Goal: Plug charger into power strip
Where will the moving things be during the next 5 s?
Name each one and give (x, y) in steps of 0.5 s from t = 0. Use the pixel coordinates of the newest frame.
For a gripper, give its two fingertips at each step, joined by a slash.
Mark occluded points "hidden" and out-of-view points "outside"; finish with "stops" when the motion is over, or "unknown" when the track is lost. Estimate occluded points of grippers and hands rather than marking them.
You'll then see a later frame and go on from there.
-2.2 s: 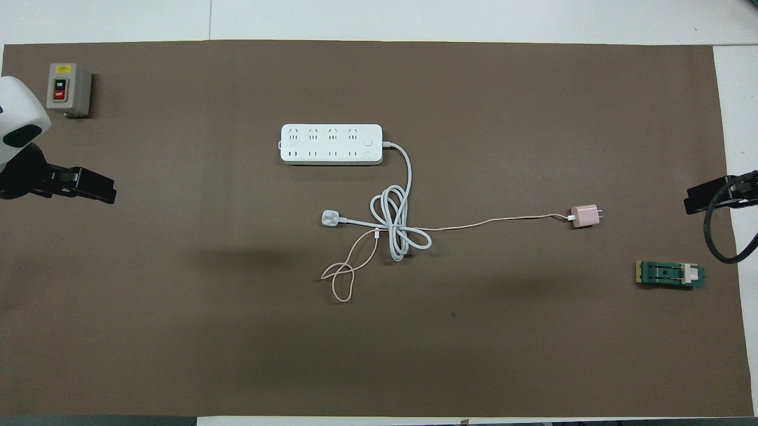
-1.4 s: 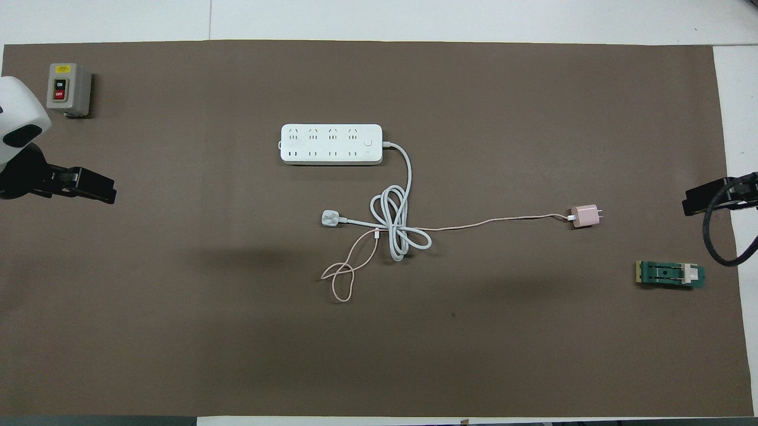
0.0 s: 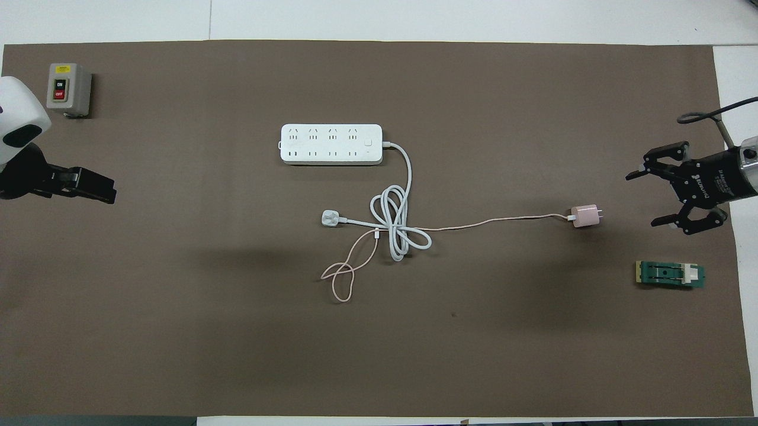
pink charger: (585, 215) (585, 215) (585, 215) (585, 215) (585, 215) (585, 216) (583, 215) (569, 198) (538, 179) (474, 163) (393, 155)
robot's left gripper: (109, 196)/(49, 191) (109, 196)/(49, 191) (112, 197)/(53, 191) (115, 199)/(56, 193) (111, 199)/(52, 194) (113, 199)/(58, 197) (137, 194)/(92, 199) (181, 157)/(160, 175) (220, 152)/(217, 170) (272, 162)/(279, 175) (309, 153)/(323, 175)
robot's right gripper: (653, 219)/(629, 177) (623, 221)/(608, 179) (605, 230)/(591, 190) (601, 235)/(587, 196) (598, 236)/(585, 197) (593, 233)/(582, 203) (585, 227)/(578, 208) (577, 203)/(568, 182) (533, 185)/(525, 160) (437, 172)/(432, 143) (376, 175)/(372, 145)

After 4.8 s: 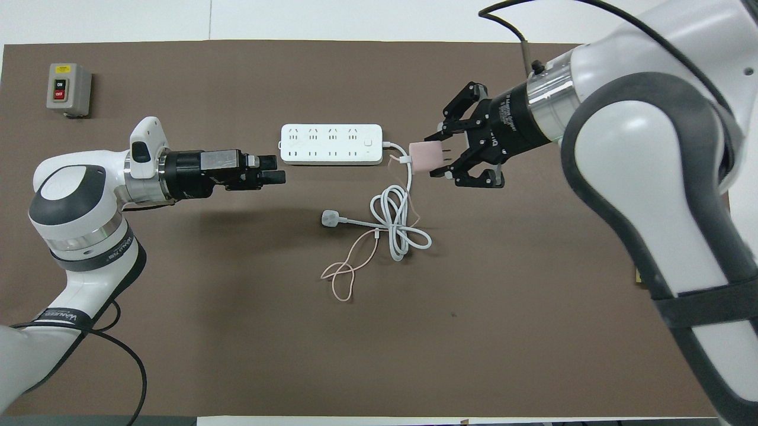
pink charger: (426, 156) (360, 154) (361, 153) (361, 153) (361, 153) (361, 153) (361, 153) (361, 153) (338, 159) (318, 189) (319, 202)
robot's left gripper: (294, 156)/(305, 172) (320, 155)/(333, 178) (349, 163)/(356, 185) (351, 144)/(356, 168) (357, 138)/(359, 162) (360, 142)/(361, 164) (360, 148)/(360, 156) (360, 148)/(359, 155) (335, 154)/(332, 159) (320, 184)/(313, 184) (323, 207)/(313, 200)
robot's right gripper: (394, 174)/(390, 145) (368, 170)/(366, 141) (368, 168)/(366, 140) (368, 169)/(366, 140) (367, 169)/(366, 140) (367, 169)/(366, 140) (367, 170)/(366, 141) (367, 170)/(365, 141) (386, 169)/(386, 110) (461, 144)/(462, 85) (500, 139)/(496, 77)

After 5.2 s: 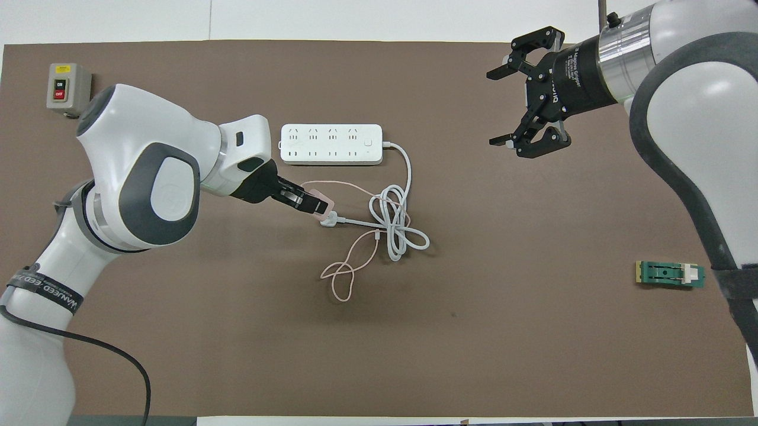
pink charger: (320, 205) (286, 157) hidden hidden hidden hidden (289, 147) stops
robot's left gripper: (312, 198)/(302, 189) (284, 159)/(278, 144) (282, 146)/(279, 131) (285, 145)/(282, 130) (288, 147)/(285, 133) (292, 150)/(290, 136) (290, 153)/(287, 139) stops
robot's right gripper: (519, 141)/(510, 80) (610, 148)/(580, 96) (688, 139)/(637, 109) (734, 129)/(671, 122) outside/(698, 133) outside/(699, 160) (752, 190)/(687, 193) (757, 203)/(693, 204) (757, 202)/(693, 203) outside/(700, 195) outside/(699, 196)

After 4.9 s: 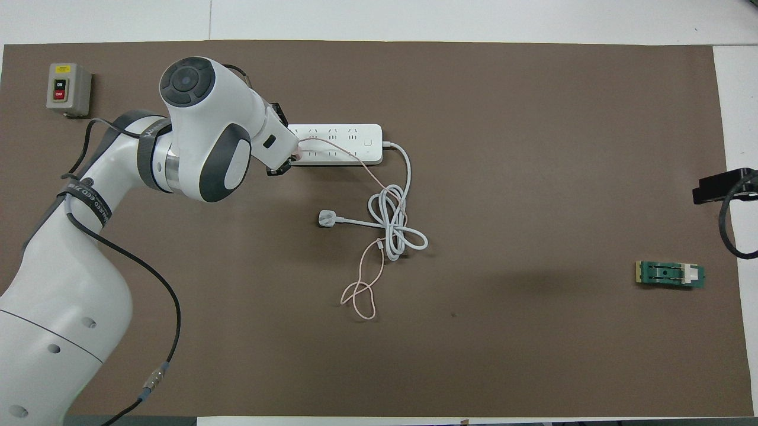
robot's left gripper: (291, 157)/(290, 143) (291, 157)/(291, 143) (292, 157)/(290, 143) (292, 157)/(290, 143) (294, 160)/(291, 144) (293, 167)/(284, 126) (254, 169)/(231, 126) (157, 201)/(111, 172) (116, 208)/(55, 196) (100, 210)/(38, 202) (104, 208)/(44, 205)

